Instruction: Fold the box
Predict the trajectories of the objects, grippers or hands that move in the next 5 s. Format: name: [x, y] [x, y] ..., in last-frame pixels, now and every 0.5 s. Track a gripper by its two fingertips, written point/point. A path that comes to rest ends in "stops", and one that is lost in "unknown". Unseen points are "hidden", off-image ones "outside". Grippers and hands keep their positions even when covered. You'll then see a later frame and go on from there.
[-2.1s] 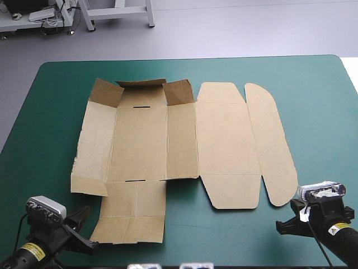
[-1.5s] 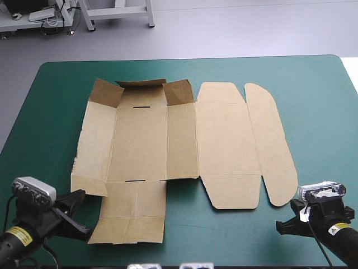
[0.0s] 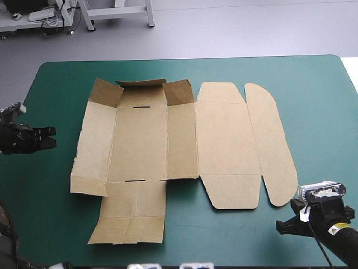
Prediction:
brown cardboard box: [179, 151] [179, 151] [179, 151] [179, 151] [180, 148] [182, 146] [184, 150] [189, 163] [196, 173] [203, 178] [204, 180]
left gripper: [56, 141]/[56, 145] [63, 142]/[61, 147] [76, 142]/[61, 151] [96, 153]/[78, 160] [99, 145]/[87, 150] [103, 138]/[96, 140] [112, 123]/[109, 123] [139, 107]/[137, 104] [168, 107]/[168, 104] [176, 113]/[176, 110] [174, 117]/[174, 113]
right gripper: [291, 202]/[294, 200] [291, 202]/[294, 200] [291, 202]/[294, 200] [291, 202]/[294, 200] [291, 202]/[294, 200] [291, 202]/[294, 200] [291, 202]/[294, 200] [291, 202]/[294, 200] [291, 202]/[294, 199] [292, 188]/[295, 185] [295, 156]/[297, 152]

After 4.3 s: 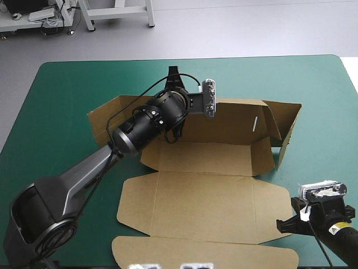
left gripper: [177, 111]/[177, 108] [175, 115]/[175, 112] [173, 119]/[173, 116] [172, 122]/[172, 118] stops
right gripper: [291, 201]/[294, 198] [294, 168]/[296, 165] [296, 136]/[298, 132] [294, 105]/[296, 101] [284, 89]/[287, 86] [278, 102]/[281, 100] [278, 115]/[280, 113] [273, 129]/[276, 127] [269, 142]/[271, 140] [265, 150]/[269, 147] [262, 153]/[269, 149]

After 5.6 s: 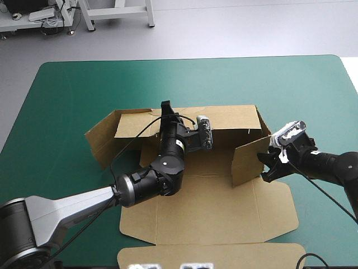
left gripper: [172, 122]/[172, 118] [172, 122]/[172, 118] [173, 121]/[172, 118] [182, 125]/[176, 113] [195, 129]/[190, 121] [208, 132]/[204, 129] [180, 122]/[177, 120] [119, 101]/[116, 99] [58, 80]/[56, 78] [53, 103]/[51, 103] [57, 112]/[55, 113]
right gripper: [258, 156]/[269, 150] [248, 146]/[261, 141] [251, 140]/[262, 138] [252, 138]/[263, 138] [253, 138]/[263, 138] [253, 138]/[263, 138] [254, 137]/[263, 137] [254, 135]/[262, 136] [254, 134]/[261, 134] [247, 136]/[253, 137] [244, 130]/[249, 131]

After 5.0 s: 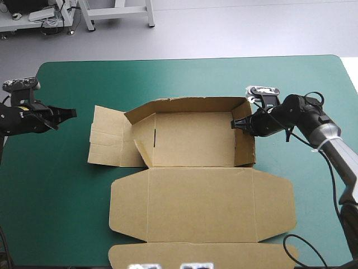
brown cardboard box: [196, 180] [196, 178] [196, 178] [196, 178] [196, 178] [196, 178] [196, 179] [196, 156] [191, 135] [192, 126] [195, 123]
left gripper: [58, 113]/[55, 113] [60, 114]/[58, 115] [60, 115]/[58, 116] [61, 115]/[59, 116] [61, 116]/[59, 116] [62, 116]/[59, 117] [61, 112]/[58, 113] [60, 96]/[58, 98] [50, 91]/[50, 94] [61, 84]/[62, 88] [82, 78]/[82, 83]
right gripper: [243, 129]/[249, 131] [238, 124]/[252, 125] [244, 108]/[261, 109] [249, 119]/[264, 119] [244, 126]/[257, 125] [235, 132]/[246, 130] [234, 126]/[242, 124] [250, 103]/[258, 104] [259, 84]/[268, 86] [262, 74]/[271, 77] [262, 70]/[270, 73]

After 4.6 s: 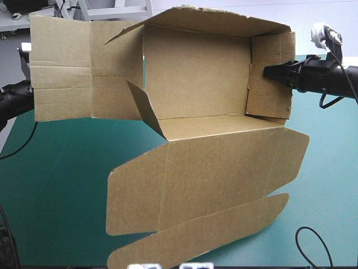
brown cardboard box: [192, 124] [196, 123] [198, 123] [187, 139] [183, 143] [178, 148] [173, 153] [167, 155] [170, 165] [178, 179] [180, 179]
left gripper: [66, 81]/[67, 85] [87, 77]/[88, 82] [109, 74]/[109, 78] [121, 89]/[122, 93] [129, 97]/[129, 101] [126, 106]/[123, 109] [119, 114]/[112, 116] [114, 115]/[108, 116] [122, 121]/[117, 122] [138, 132]/[133, 132] [142, 132]/[137, 132]
right gripper: [263, 72]/[272, 75] [261, 70]/[269, 73] [258, 68]/[266, 71] [230, 76]/[237, 77] [223, 79]/[230, 81] [215, 84]/[222, 85] [204, 90]/[211, 91] [200, 94]/[207, 95] [210, 108]/[217, 109] [225, 127]/[231, 127] [224, 131]/[229, 131]

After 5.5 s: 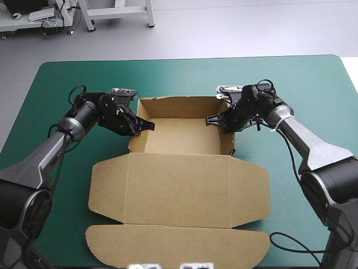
brown cardboard box: [180, 178] [182, 179] [182, 179] [182, 179] [182, 179] [182, 179] [191, 176] [239, 161] [284, 149] [305, 160] [304, 163]
left gripper: [142, 132]/[138, 132] [146, 142]/[128, 139] [146, 126]/[125, 124] [133, 100]/[113, 100] [101, 87]/[90, 90] [89, 128]/[83, 131] [88, 154]/[82, 156] [87, 157]/[81, 159] stops
right gripper: [223, 132]/[229, 131] [219, 133]/[233, 131] [222, 118]/[238, 116] [226, 98]/[243, 97] [230, 98]/[247, 98] [226, 122]/[239, 121] [235, 129]/[242, 127] [290, 114]/[297, 114] [338, 101]/[345, 101] outside outside

